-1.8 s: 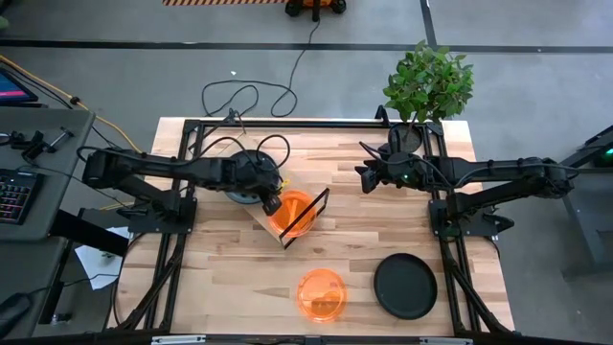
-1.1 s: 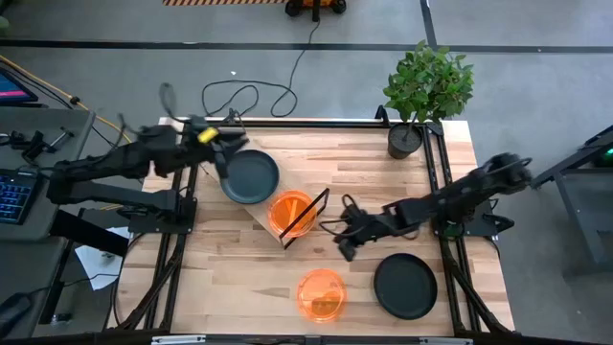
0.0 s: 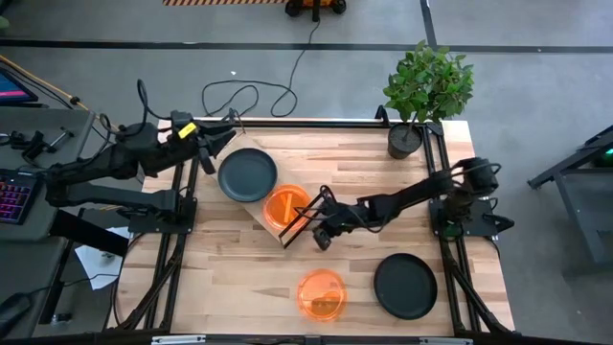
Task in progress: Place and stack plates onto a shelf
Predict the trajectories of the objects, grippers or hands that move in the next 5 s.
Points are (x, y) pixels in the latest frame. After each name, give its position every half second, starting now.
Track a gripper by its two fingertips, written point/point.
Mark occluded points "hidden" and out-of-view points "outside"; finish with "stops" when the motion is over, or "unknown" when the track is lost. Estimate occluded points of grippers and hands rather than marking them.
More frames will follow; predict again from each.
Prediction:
translucent orange plate: (321, 295) (321, 295) (321, 295) (320, 296) (320, 297) (328, 299) (336, 288) (303, 167) (292, 173) (289, 193) (286, 204)
robot's right gripper: (312, 231)/(312, 231) (355, 243)/(355, 243) (350, 267)/(353, 266) (339, 283)/(345, 277) (333, 288)/(338, 283) (338, 284)/(338, 283) (352, 265)/(352, 265) (328, 163)/(328, 163) (309, 157)/(309, 157) (301, 180)/(301, 180) (300, 185)/(300, 185)

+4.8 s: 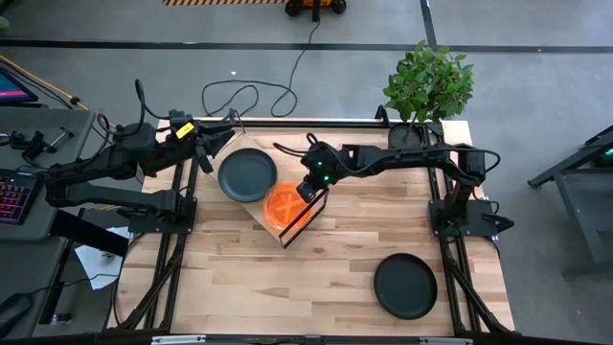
black plate: (405, 286) (405, 286) (405, 286) (405, 286) (405, 286) (404, 286) (399, 285) (395, 285) (368, 294) (327, 253) (284, 199)
robot's right gripper: (300, 187)/(300, 187) (300, 185)/(300, 185) (297, 187)/(302, 182) (333, 176)/(341, 167) (367, 214)/(374, 206) (406, 256)/(414, 247) (405, 260)/(413, 252) (409, 261)/(410, 260) (388, 276)/(388, 276) (344, 226)/(344, 226) (316, 148)/(316, 148)

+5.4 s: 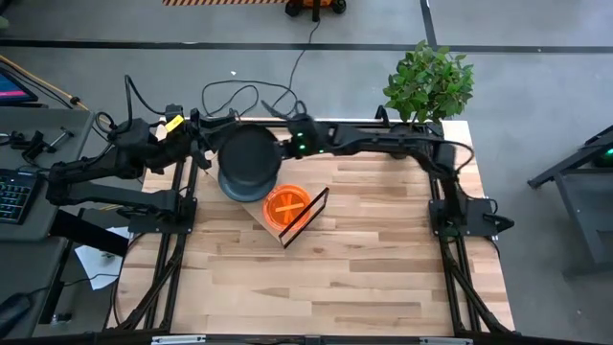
black plate: (249, 155) (245, 167) (247, 171) stops
robot's left gripper: (234, 118)/(235, 122) (234, 118)/(236, 122) (235, 118)/(236, 123) (236, 120)/(237, 124) (249, 126)/(251, 132) (272, 167)/(272, 168) (250, 173)/(250, 173) (245, 179)/(245, 179) (246, 184)/(246, 184) stops
robot's right gripper: (278, 151)/(278, 151) (271, 164)/(271, 164) (268, 164)/(276, 163) (288, 167)/(296, 160) (330, 189)/(336, 183) (344, 180)/(345, 179) (344, 181)/(344, 181) (343, 189)/(343, 189) (352, 204)/(352, 204) (376, 193)/(376, 193) (389, 197)/(389, 197)

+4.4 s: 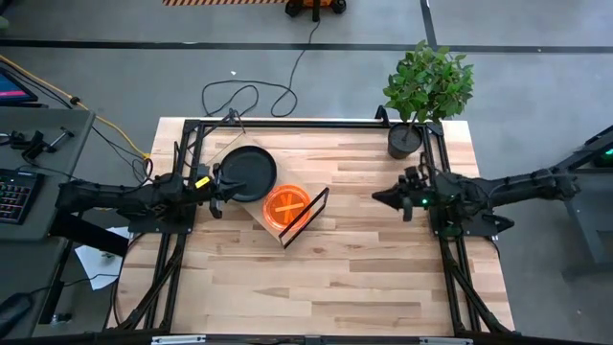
robot's left gripper: (246, 184)/(246, 184) (246, 184)/(246, 184) (246, 184)/(246, 184) (246, 184)/(246, 184) (240, 185)/(240, 185) (241, 189)/(241, 189) (242, 197)/(241, 197) stops
robot's right gripper: (372, 196)/(372, 196) (388, 194)/(388, 194) (387, 203)/(387, 203) stops

